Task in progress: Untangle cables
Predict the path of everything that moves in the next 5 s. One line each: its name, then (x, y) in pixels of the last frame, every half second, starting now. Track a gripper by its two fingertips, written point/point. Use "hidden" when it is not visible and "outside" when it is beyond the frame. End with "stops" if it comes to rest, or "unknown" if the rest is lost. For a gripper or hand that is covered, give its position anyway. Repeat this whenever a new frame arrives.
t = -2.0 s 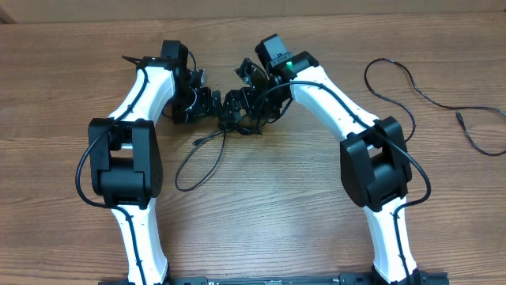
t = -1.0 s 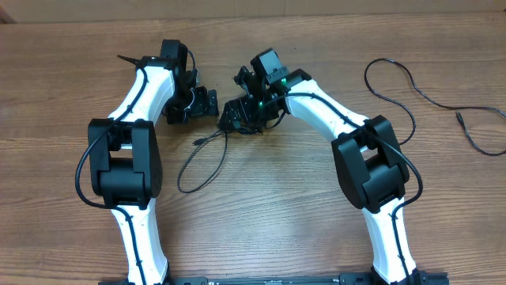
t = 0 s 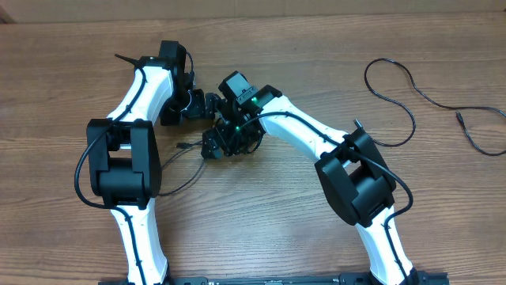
thin black cable: (201, 158) (227, 148) (247, 141) (239, 144) (234, 145) (231, 145) (224, 139) (223, 145) (223, 145) (223, 147) (225, 150)
coiled black USB cable: (231, 142) (261, 137) (284, 133) (278, 138) (273, 140) (267, 139) (256, 126) (253, 131) (254, 131) (253, 132) (243, 130)
robot's left gripper: (181, 123)/(213, 117) (194, 120)/(220, 117) (208, 119)/(218, 118) (206, 119)/(220, 118) (209, 119)/(217, 119) (211, 119)/(215, 119) (211, 119)/(215, 119) (211, 119)/(219, 119) (224, 118)/(236, 118) (239, 112)/(253, 116) (223, 127)/(225, 127)
robot's right gripper: (207, 155)/(233, 143) (234, 121)/(258, 124) (242, 125)/(263, 132) (255, 154)/(287, 153) (287, 132)/(319, 139) (279, 140)/(287, 142) (259, 118)/(260, 118) (241, 117)/(266, 101) (273, 109)/(305, 108) (329, 102)/(362, 114) (303, 110)/(334, 119)

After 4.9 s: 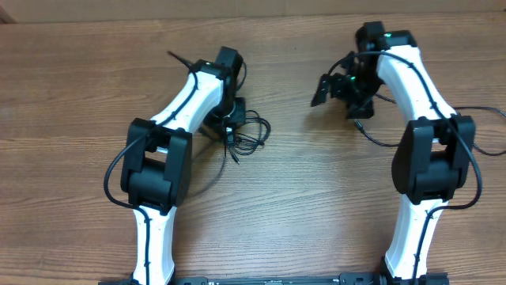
thin black cable: (223, 154) (232, 138) (236, 141) (238, 143) (236, 143) (235, 144) (235, 145) stops
coiled black USB cable: (248, 134) (221, 115) (223, 115) (224, 116) (223, 117) stops
robot's left gripper: (229, 126)/(230, 126) (205, 115)/(206, 114) (208, 116)/(209, 115) (207, 113)/(208, 112) (205, 114)/(206, 114) (205, 114)/(206, 113) (206, 113)/(207, 113) (214, 112)/(215, 112) (215, 116)/(217, 115) stops
robot's right gripper: (312, 106)/(344, 116) (259, 134)/(288, 132) (237, 140)/(265, 134) (236, 137)/(263, 130) (236, 137)/(263, 130) (236, 137)/(263, 130) (236, 137)/(263, 130) (236, 136)/(263, 130) (231, 128)/(257, 121) (242, 134)/(242, 134) (232, 146)/(243, 141)

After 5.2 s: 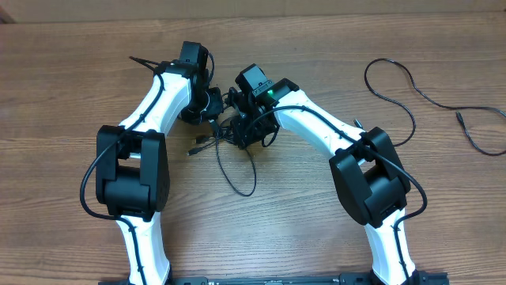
thin black cable: (233, 149) (233, 149) (233, 149) (236, 145) (241, 143) (245, 142) (249, 141) (249, 141) (249, 142) (251, 144) (254, 136)
robot's right gripper: (237, 142)/(239, 141) (237, 141)/(245, 137) (237, 145)/(247, 141) (252, 137)/(252, 137) (280, 126)/(280, 126) (283, 127)/(291, 128) (276, 126)/(290, 129) (252, 112)/(263, 116) (228, 121)/(240, 126) (224, 126)/(228, 128) (239, 115)/(239, 115)

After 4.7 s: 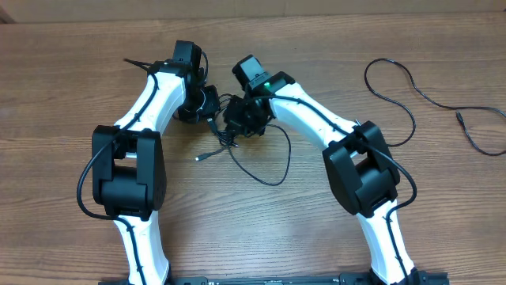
thin black cable: (252, 145) (255, 130) (240, 107) (224, 110) (230, 111) (234, 111) (234, 112) (232, 113) (232, 113) (234, 110) (245, 102)
coiled black USB cable: (226, 119) (227, 115) (221, 112) (213, 116) (219, 116) (224, 116) (225, 116) (225, 116) (225, 115) stops
robot's left gripper: (211, 115)/(212, 115) (212, 115)/(214, 114) (210, 116)/(211, 115) (198, 117)/(200, 117) (205, 117)/(206, 116) (214, 117)/(216, 117) stops
robot's right gripper: (231, 130)/(231, 130) (245, 99)/(245, 99) (269, 83)/(269, 83) (307, 82)/(307, 82) (274, 92)/(293, 99) (245, 110)/(263, 109) (220, 131)/(237, 126) (215, 139)/(232, 134) (224, 137)/(224, 137) (231, 106)/(231, 106) (263, 81)/(263, 81)

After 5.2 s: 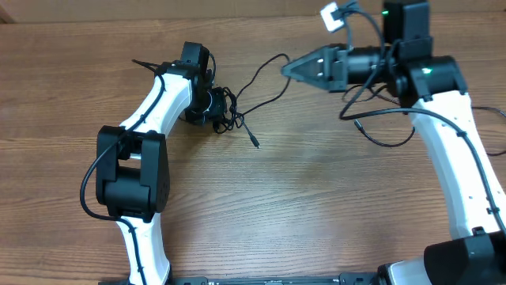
thin black cable: (251, 98) (229, 108) (229, 108) (231, 108) (231, 108) (231, 108) (231, 107) (231, 106) (238, 90) (246, 85) (260, 92)
robot's left gripper: (217, 117)/(219, 117) (202, 117)/(203, 117) (202, 117)/(204, 116) (206, 117)/(207, 117) stops
robot's right gripper: (288, 71)/(288, 71) (332, 63)/(332, 63) (295, 91)/(304, 88) (248, 119)/(263, 109) (213, 139)/(226, 125) (211, 140)/(223, 126) (216, 136)/(219, 133) (226, 126)/(226, 126) (241, 95)/(241, 95) (264, 85)/(264, 85) (293, 78)/(293, 78)

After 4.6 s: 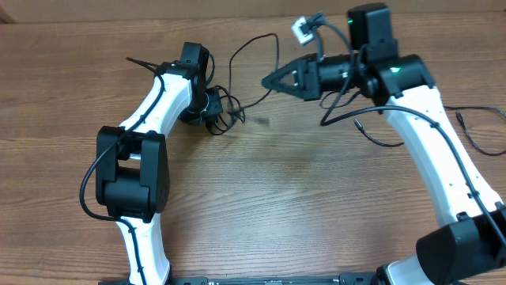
thin black cable: (247, 84) (261, 94) (272, 101) (274, 104) (268, 110) (269, 117) (275, 122) (277, 122) (278, 121) (281, 121) (285, 123)
coiled black USB cable: (223, 112) (226, 114) (225, 117) (220, 117) (217, 117) (221, 114) (226, 112) (236, 113) (237, 113) (238, 115) (241, 118)
robot's left gripper: (208, 117)/(210, 116) (208, 117)/(209, 116) (202, 117)/(204, 117) (194, 118)/(196, 117) (191, 118)/(195, 117) (196, 117)/(199, 116) (206, 117)/(207, 117) (217, 119)/(220, 118) (217, 119)/(220, 118) (218, 119)/(220, 118) (214, 118)/(216, 118)
robot's right gripper: (269, 82)/(269, 82) (298, 82)/(298, 82) (346, 100)/(346, 100) (339, 113)/(339, 113) (329, 115)/(337, 117) (294, 119)/(322, 122) (254, 118)/(272, 121) (240, 130)/(248, 132) (240, 142)/(244, 143) (250, 145)/(251, 146) (258, 147)/(258, 147)

